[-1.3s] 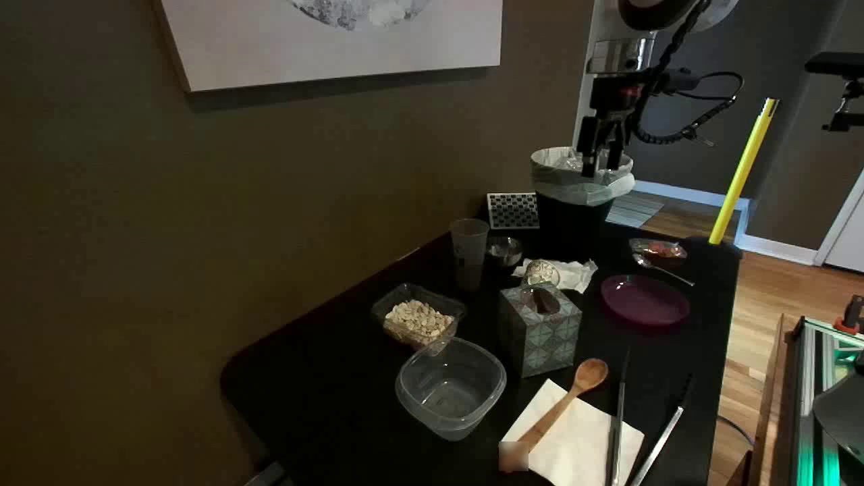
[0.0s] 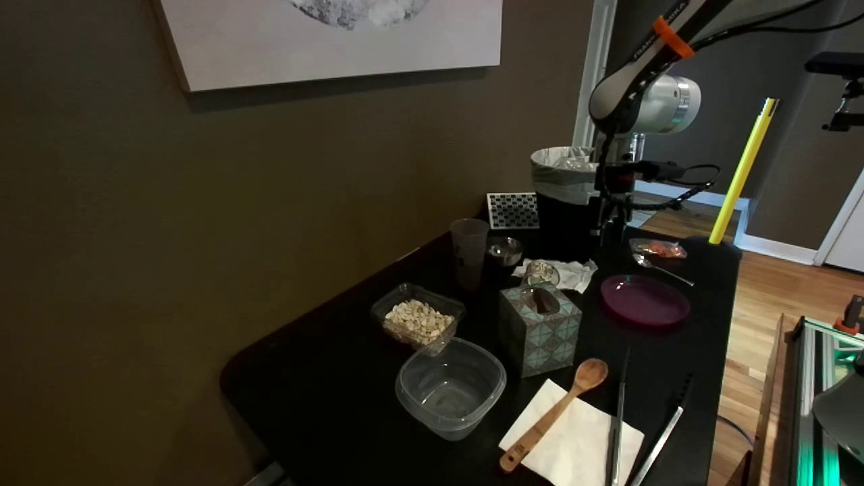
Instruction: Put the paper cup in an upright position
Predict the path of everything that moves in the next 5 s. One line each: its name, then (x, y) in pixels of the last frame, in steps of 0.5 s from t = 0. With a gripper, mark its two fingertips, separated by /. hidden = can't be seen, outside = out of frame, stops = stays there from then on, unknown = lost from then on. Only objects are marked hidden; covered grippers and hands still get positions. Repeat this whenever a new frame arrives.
gripper: (616, 242)/(598, 247) (608, 244)/(588, 247) (584, 256)/(568, 256) (565, 260)/(551, 260) (551, 266)/(539, 264) (541, 271)/(537, 270) (531, 260)/(531, 259) (525, 264)/(525, 265) (524, 271)/(523, 272) (534, 269)/(532, 279) (544, 235)/(534, 254)

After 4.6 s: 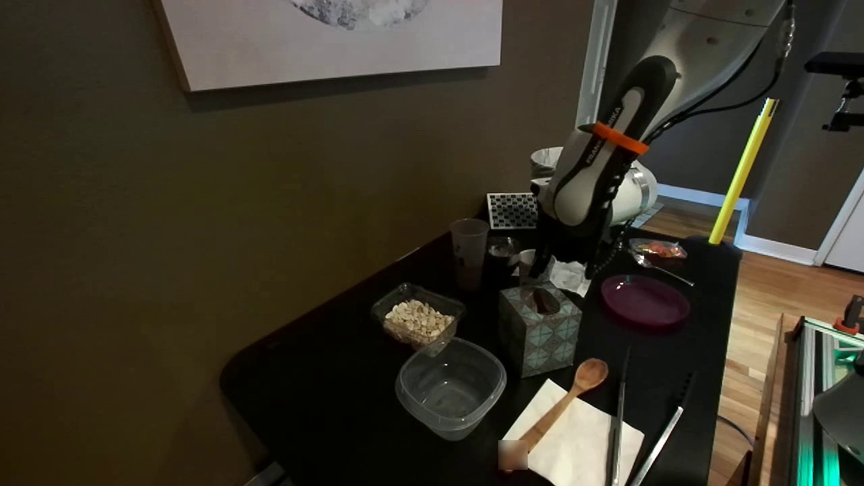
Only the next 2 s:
gripper: (535, 264)/(532, 276) (546, 229)/(534, 248) (556, 216)/(538, 229) (572, 202)/(548, 209) (577, 196)/(552, 200)

